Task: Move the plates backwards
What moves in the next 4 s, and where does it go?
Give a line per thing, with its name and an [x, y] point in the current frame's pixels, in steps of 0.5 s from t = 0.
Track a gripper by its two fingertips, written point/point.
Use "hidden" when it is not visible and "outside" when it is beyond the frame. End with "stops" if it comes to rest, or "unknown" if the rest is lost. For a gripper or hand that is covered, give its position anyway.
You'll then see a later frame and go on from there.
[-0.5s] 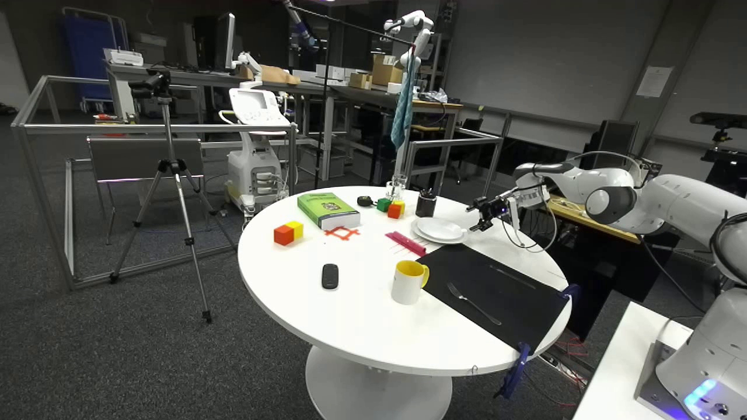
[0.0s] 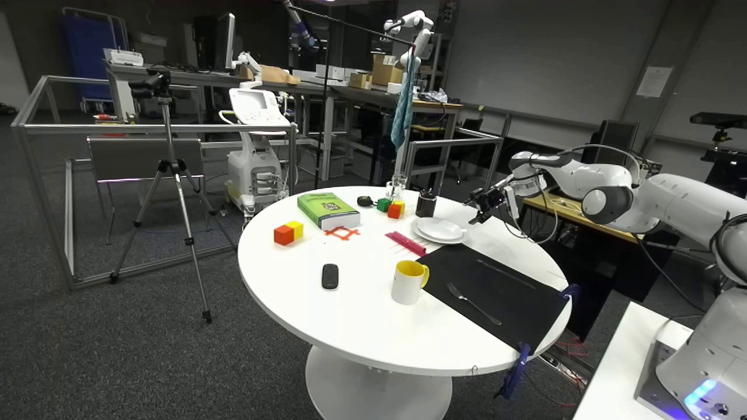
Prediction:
gripper: [469, 224]/[464, 207] [471, 222]/[462, 207] [470, 217]/[461, 205] [470, 209]/[461, 199] [476, 202]/[467, 192] [489, 196]/[480, 189] stops

